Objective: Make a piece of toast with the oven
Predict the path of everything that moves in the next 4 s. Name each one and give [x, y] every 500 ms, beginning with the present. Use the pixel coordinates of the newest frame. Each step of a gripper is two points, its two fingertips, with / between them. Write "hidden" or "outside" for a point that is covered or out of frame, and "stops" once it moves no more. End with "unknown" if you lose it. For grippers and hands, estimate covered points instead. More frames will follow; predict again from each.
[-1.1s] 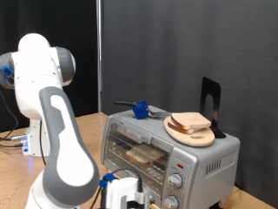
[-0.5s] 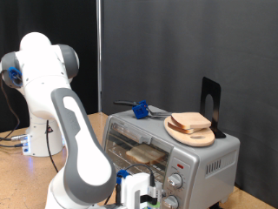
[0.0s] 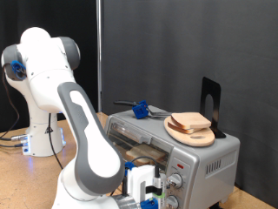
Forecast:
gripper: outside/[167, 188] outside/[171, 190] outside/[172, 193] [171, 207]/[171, 202] [171, 206]/[171, 202] [171, 206]/[170, 202] [171, 206]/[170, 202] [170, 207]/[169, 196] outside/[154, 179]

